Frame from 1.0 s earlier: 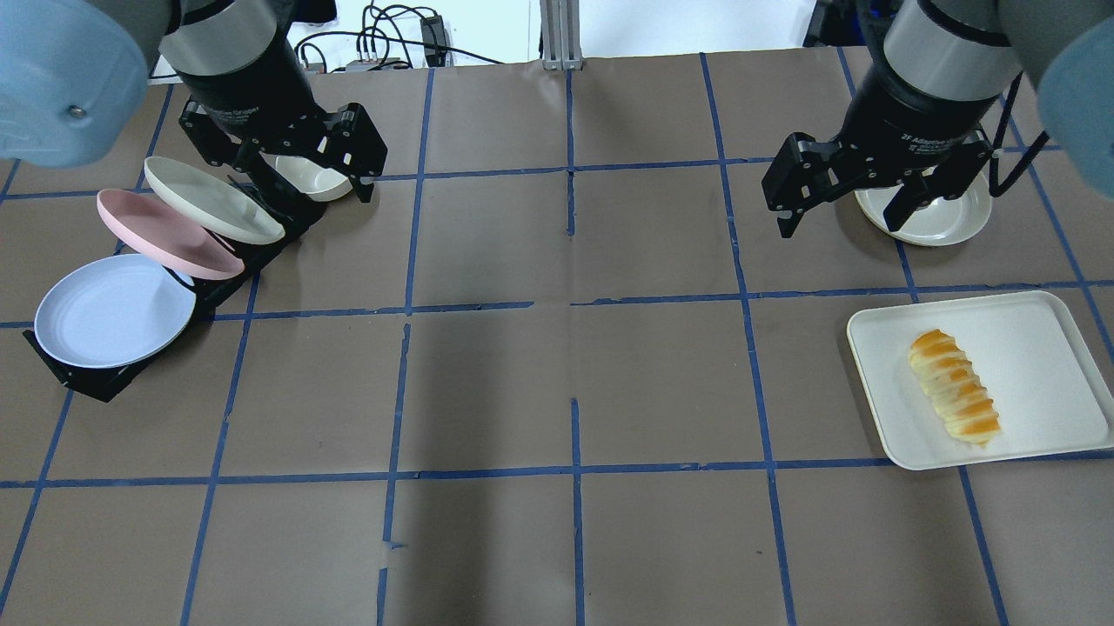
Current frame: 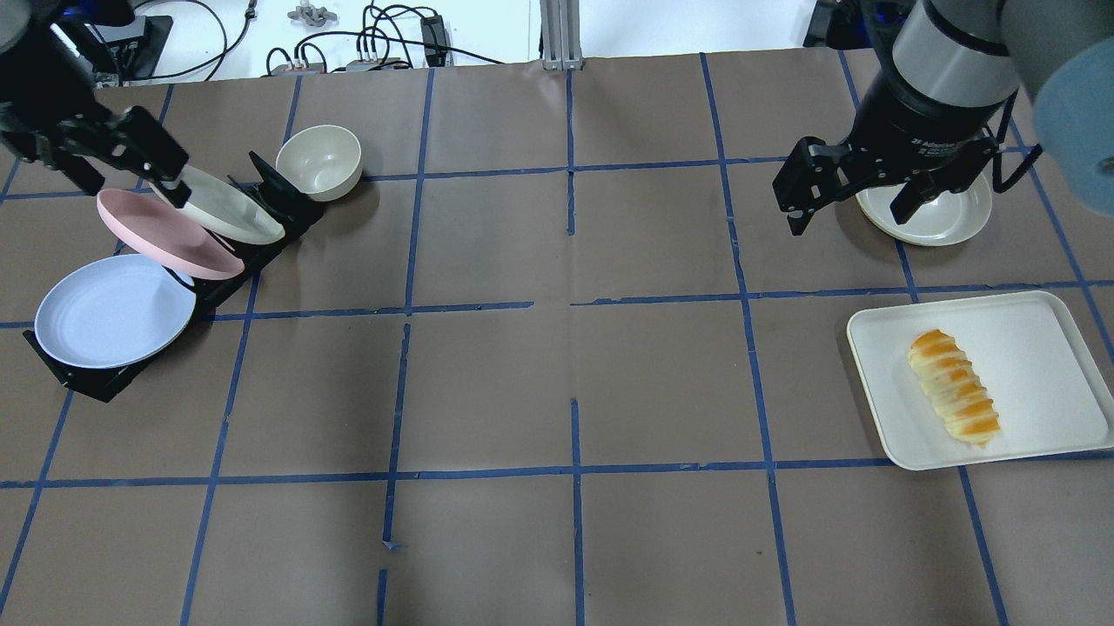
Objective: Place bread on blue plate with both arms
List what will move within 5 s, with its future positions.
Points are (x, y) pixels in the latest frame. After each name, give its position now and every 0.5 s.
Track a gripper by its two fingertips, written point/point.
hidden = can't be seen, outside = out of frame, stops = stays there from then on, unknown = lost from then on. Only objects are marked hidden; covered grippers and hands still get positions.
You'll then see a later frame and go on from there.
blue plate: (115, 309) (115, 309) (115, 309) (115, 309) (115, 309) (113, 309) (103, 306) (46, 309) (23, 306) (96, 293) (239, 288)
golden bread roll: (954, 386) (954, 386) (954, 386) (952, 388) (950, 390) (948, 392) (940, 398) (946, 400) (960, 393) (1010, 341) (1028, 283)
robot's left gripper: (103, 191)/(183, 202) outside/(23, 244) outside/(24, 278) (45, 273)/(75, 279) (72, 278)/(98, 283) (84, 283)/(89, 284) (68, 276)/(70, 276) outside outside (12, 257)/(15, 257) (203, 235)/(205, 236)
robot's right gripper: (797, 228)/(892, 219) (888, 276)/(968, 251) (926, 344)/(991, 323) (911, 363)/(967, 343) (901, 387)/(954, 368) (906, 399)/(960, 381) (921, 407)/(971, 390) (945, 405)/(955, 402) (959, 400)/(964, 398) (1006, 351)/(1011, 349) (1058, 279)/(1065, 278)

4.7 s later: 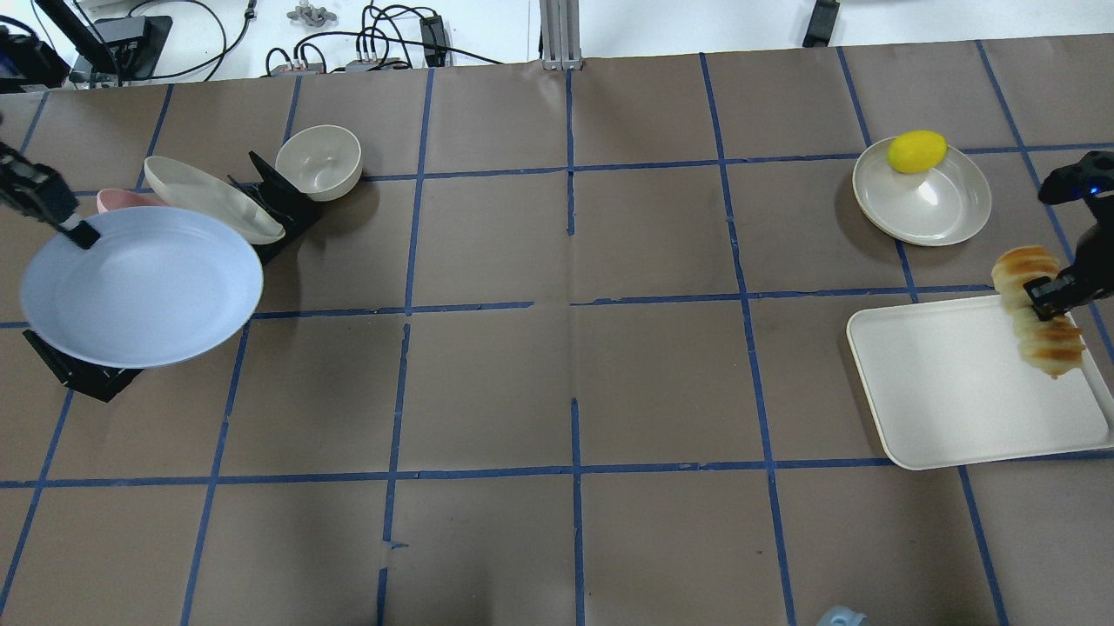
blue plate: (143, 287) (311, 289) (479, 291) (543, 289) (565, 286) (578, 283) stops
golden bread roll: (1037, 311) (1021, 262) (1005, 212) (906, 217) (774, 243) (663, 272) (602, 294) (583, 298) (582, 297) (585, 294) (589, 291)
robot's left gripper: (88, 244)/(90, 244) (295, 244)/(298, 245) (450, 257)/(452, 257) (515, 250)/(517, 251) (511, 230)/(531, 233) (397, 180)/(453, 190) (288, 175)/(361, 195) (285, 200)/(366, 209) (280, 200)/(363, 203) (269, 199)/(357, 191) (276, 205)/(363, 195)
robot's right gripper: (1038, 316)/(1044, 315) (1060, 247)/(1068, 245) (1033, 210)/(1040, 209) (895, 196)/(902, 195) (756, 220)/(763, 220) (661, 247)/(667, 247) (600, 275)/(605, 275) (585, 277)/(590, 277) (563, 278)/(595, 283) (562, 243)/(625, 253) (637, 144)/(707, 138)

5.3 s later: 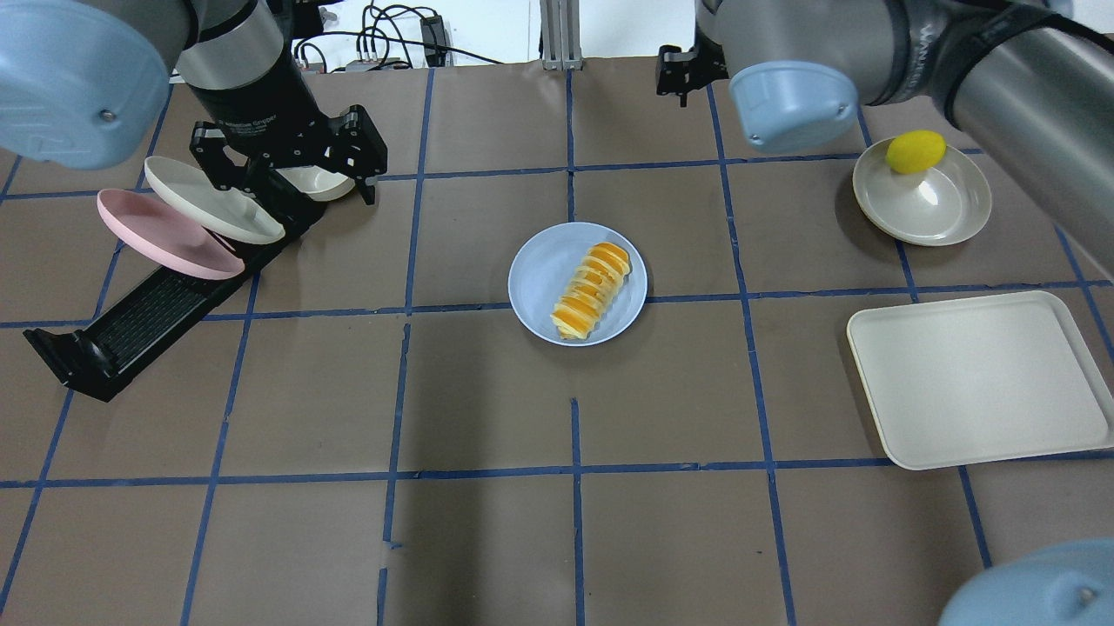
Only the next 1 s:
robot's right gripper: (686, 101)/(761, 95) (743, 123)/(829, 117) (776, 187)/(872, 186)

